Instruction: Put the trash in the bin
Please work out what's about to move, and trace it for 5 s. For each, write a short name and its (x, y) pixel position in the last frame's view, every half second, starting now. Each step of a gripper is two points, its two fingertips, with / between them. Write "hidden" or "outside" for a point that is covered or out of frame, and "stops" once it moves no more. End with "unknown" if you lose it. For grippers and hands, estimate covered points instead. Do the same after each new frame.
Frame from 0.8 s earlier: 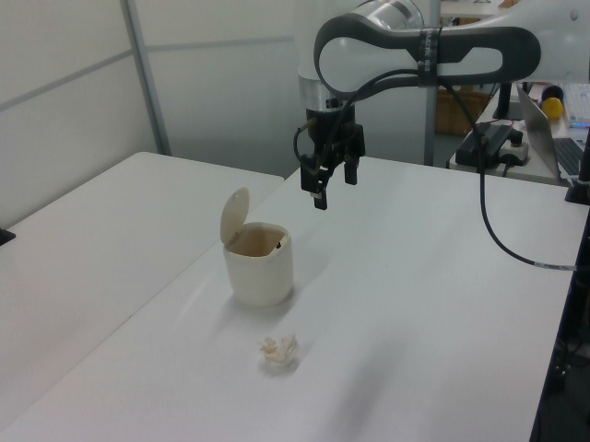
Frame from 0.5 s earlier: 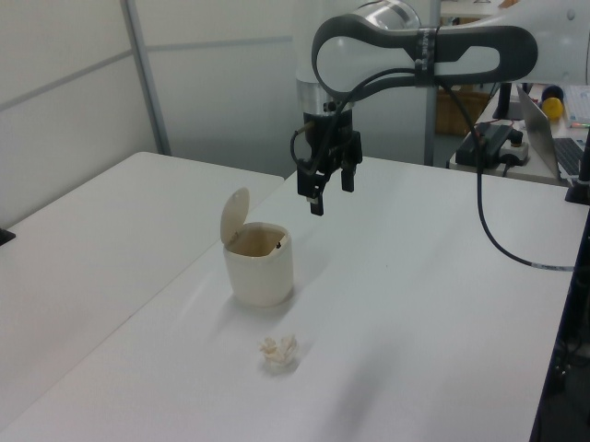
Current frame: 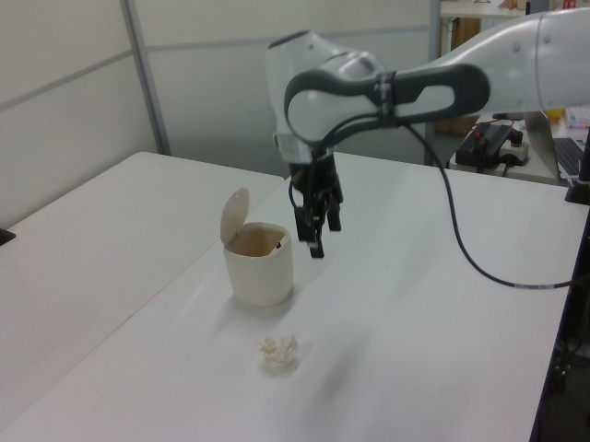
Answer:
crumpled white paper: (278, 351) (278, 351) (278, 351) (277, 349) (273, 337) (286, 284) (268, 235) hidden hidden hidden hidden
gripper: (336, 232)/(319, 256) (309, 289)/(297, 317) (297, 333)/(288, 366) (288, 337)/(279, 363) (275, 337)/(271, 347) (290, 282)/(285, 291) (273, 230)/(265, 238) (260, 212)/(248, 222) (269, 203)/(244, 225) (297, 226)/(272, 250) (331, 202)/(305, 226)

